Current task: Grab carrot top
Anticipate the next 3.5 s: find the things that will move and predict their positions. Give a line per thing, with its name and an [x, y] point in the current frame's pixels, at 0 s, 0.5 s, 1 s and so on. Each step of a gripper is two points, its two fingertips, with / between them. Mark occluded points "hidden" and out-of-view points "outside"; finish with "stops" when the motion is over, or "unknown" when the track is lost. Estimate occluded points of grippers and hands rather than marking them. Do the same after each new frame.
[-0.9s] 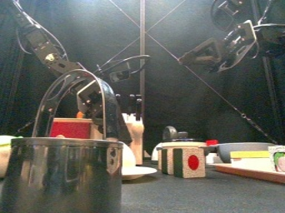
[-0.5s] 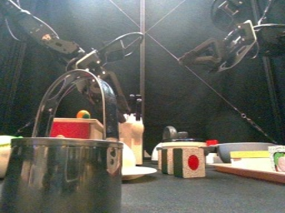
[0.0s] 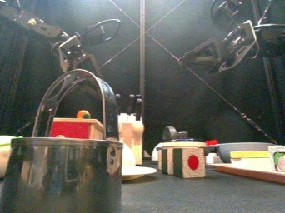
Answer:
left gripper: [106, 88]/[102, 99] [98, 107]/[92, 113] [90, 113]/[83, 115] [88, 112]/[81, 114] [90, 106]/[84, 110] [93, 109]/[86, 112] [92, 116]/[84, 116] [92, 117]/[84, 117]

